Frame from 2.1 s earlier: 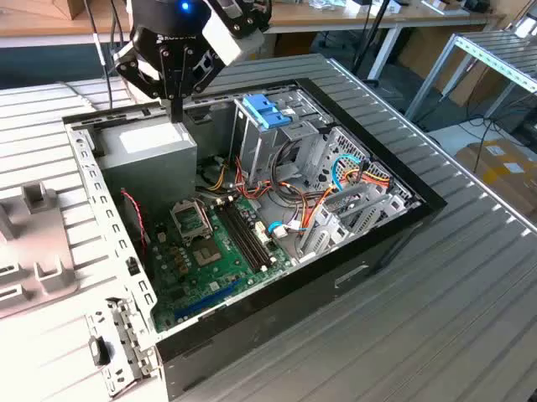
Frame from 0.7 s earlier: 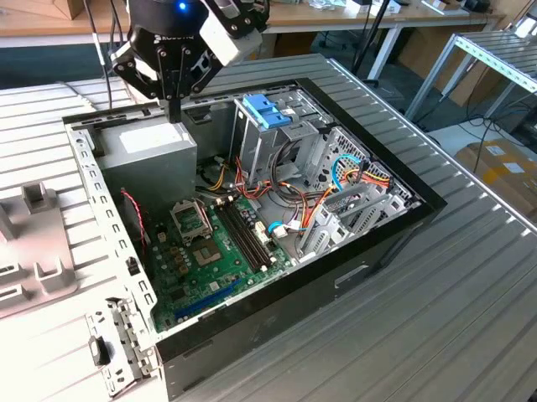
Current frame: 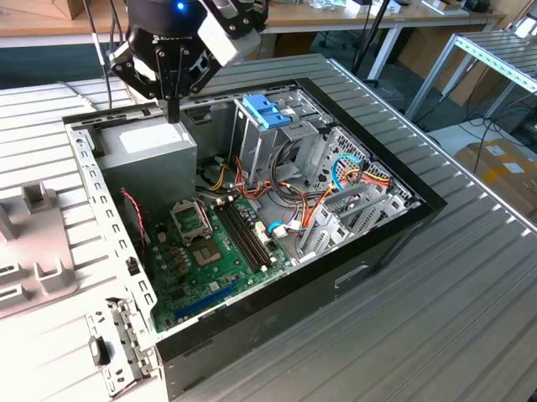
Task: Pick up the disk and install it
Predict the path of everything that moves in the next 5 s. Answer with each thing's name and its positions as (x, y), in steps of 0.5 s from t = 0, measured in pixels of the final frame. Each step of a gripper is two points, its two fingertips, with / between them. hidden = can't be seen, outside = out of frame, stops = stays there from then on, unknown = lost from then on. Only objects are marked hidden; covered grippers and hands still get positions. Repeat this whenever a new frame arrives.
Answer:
gripper: (176, 124)/(176, 124) (175, 125)/(174, 125) (173, 125)/(173, 125) (172, 125)/(171, 126) (170, 126)/(170, 126) (169, 126)/(169, 126) (169, 126)/(169, 126) (169, 126)/(169, 126) (166, 127)/(166, 127) (161, 128)/(160, 128) (156, 129)/(156, 129)

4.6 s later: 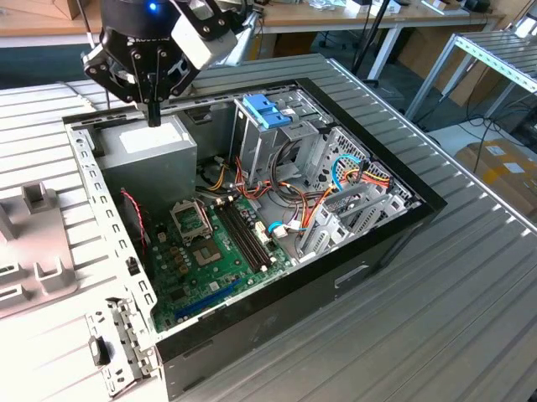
gripper: (160, 128)/(159, 128) (156, 129)/(155, 129) (152, 130)/(151, 130) (149, 131)/(148, 131) (147, 131)/(146, 131) (143, 132)/(143, 132) (139, 133)/(139, 133) (138, 133)/(137, 134) (136, 134)/(136, 134) stops

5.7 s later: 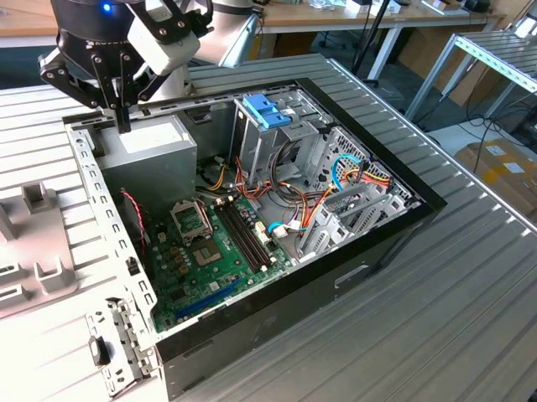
gripper: (129, 135)/(129, 136) (128, 136)/(127, 136) (126, 136)/(126, 136) (124, 137)/(123, 137) (122, 137)/(121, 137) (120, 138)/(119, 138) (119, 138)/(118, 138) (117, 138)/(117, 138) (116, 139)/(115, 139) stops

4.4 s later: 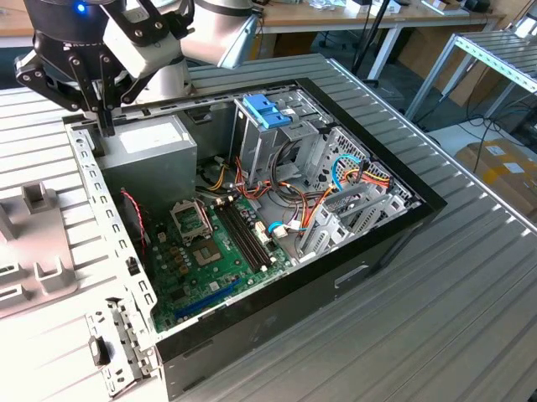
gripper: (114, 139)/(114, 139) (113, 139)/(112, 140) (110, 140)/(110, 140) (109, 141)/(108, 141) (107, 141)/(106, 141) (104, 142)/(104, 142) (101, 142)/(101, 142) (99, 143)/(98, 143) (95, 144)/(94, 144) (92, 145)/(91, 145) (89, 145)/(89, 145)

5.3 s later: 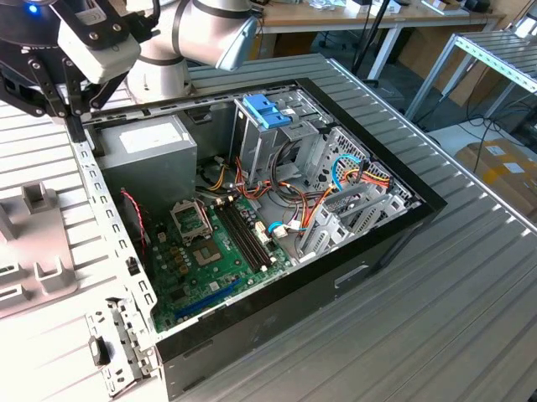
gripper: (86, 146)/(86, 146) (83, 147)/(83, 147) (80, 147)/(79, 148) (79, 148)/(78, 148) (78, 148)/(77, 148) (75, 148)/(75, 149) (74, 149)/(73, 149) (72, 149)/(72, 149) stops

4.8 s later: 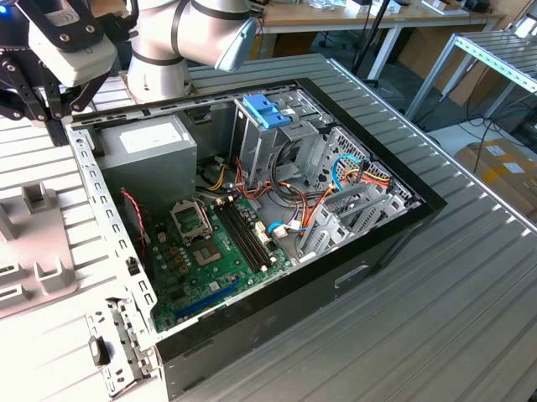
gripper: (70, 150)/(69, 150) (68, 150)/(67, 150) (66, 151)/(66, 151) (65, 151)/(65, 151) (63, 151)/(63, 151) (62, 152)/(61, 152) (60, 152)/(59, 152) (58, 153)/(57, 153) (56, 153)/(55, 153) stops

